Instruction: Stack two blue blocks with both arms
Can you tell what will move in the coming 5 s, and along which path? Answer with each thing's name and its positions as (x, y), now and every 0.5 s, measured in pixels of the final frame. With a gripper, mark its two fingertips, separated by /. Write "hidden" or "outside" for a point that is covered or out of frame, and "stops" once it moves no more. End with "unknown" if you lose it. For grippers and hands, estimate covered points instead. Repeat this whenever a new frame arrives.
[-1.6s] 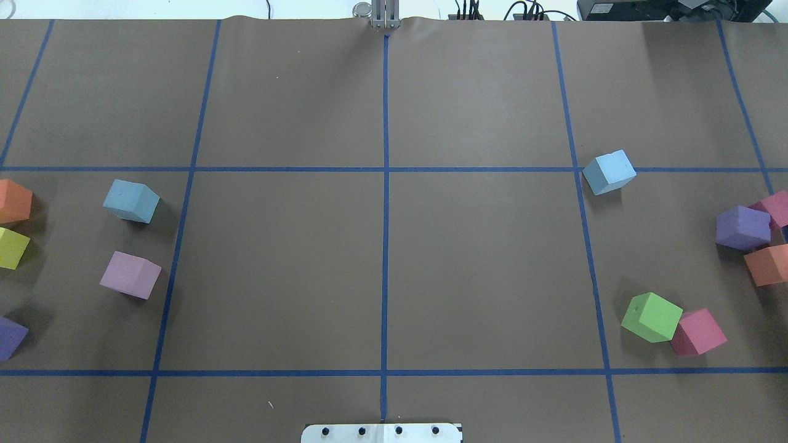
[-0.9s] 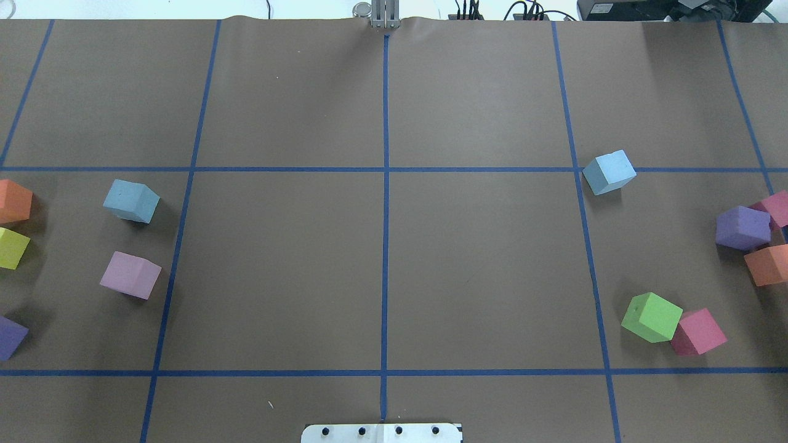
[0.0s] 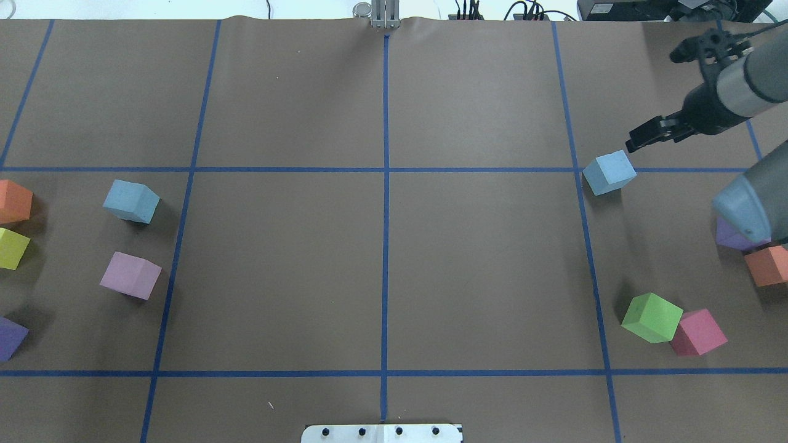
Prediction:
light blue block: (609, 172) (609, 172) (609, 172) (609, 172) (595, 168) (537, 156) (427, 191) (405, 214) (384, 237) stops
robot's right gripper: (629, 148)/(671, 138) (585, 161)/(624, 151) (591, 167)/(629, 156) (590, 178)/(627, 166) (584, 173)/(608, 165) (517, 154)/(545, 151) (409, 189)/(440, 193) (370, 232)/(399, 235) (367, 239)/(397, 240) (358, 231)/(401, 232) (393, 156)/(446, 159)

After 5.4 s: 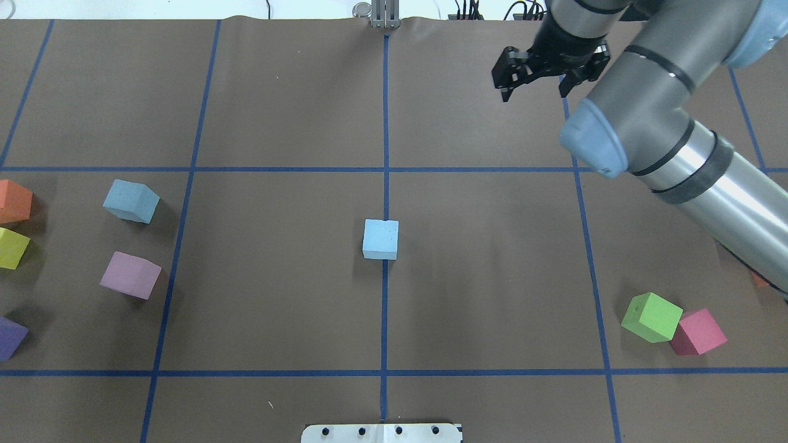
light blue block: (130, 201) (130, 201) (130, 201) (130, 201) (130, 201) (130, 201) (130, 201) (141, 195) (161, 185) (182, 174) (226, 179)
robot's left gripper: outside outside outside (13, 146)/(57, 153) (85, 183)/(128, 184) (110, 193)/(152, 196) (106, 194)/(149, 199) (110, 191)/(152, 196) (126, 191)/(153, 195) (155, 176)/(180, 179) (231, 157)/(258, 157)
robot's right gripper: (509, 98)/(562, 94) (689, 109)/(738, 98) outside outside outside stops

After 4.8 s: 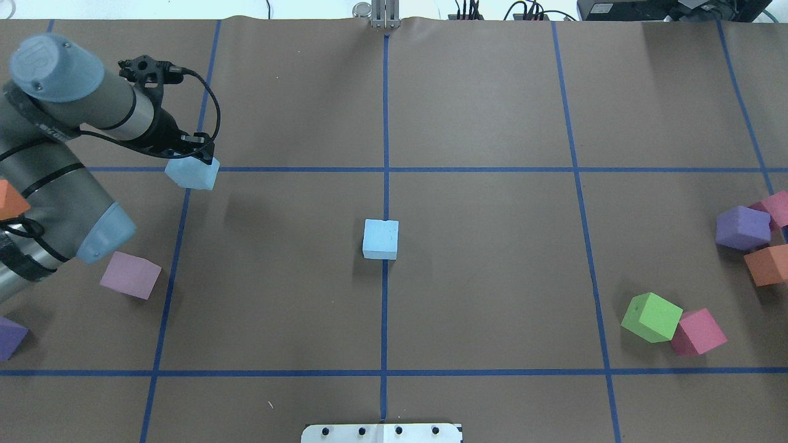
light blue block: (192, 169) (260, 189) (327, 209) (378, 224) (380, 228) stops
robot's left gripper: (187, 158)/(213, 160) (281, 169)/(310, 168) (344, 207)/(373, 207) (364, 212)/(392, 212) (367, 217)/(395, 218) (369, 221)/(397, 222) (365, 221)/(402, 222) (343, 198)/(396, 199) (213, 150)/(266, 162) (13, 103)/(64, 127) outside

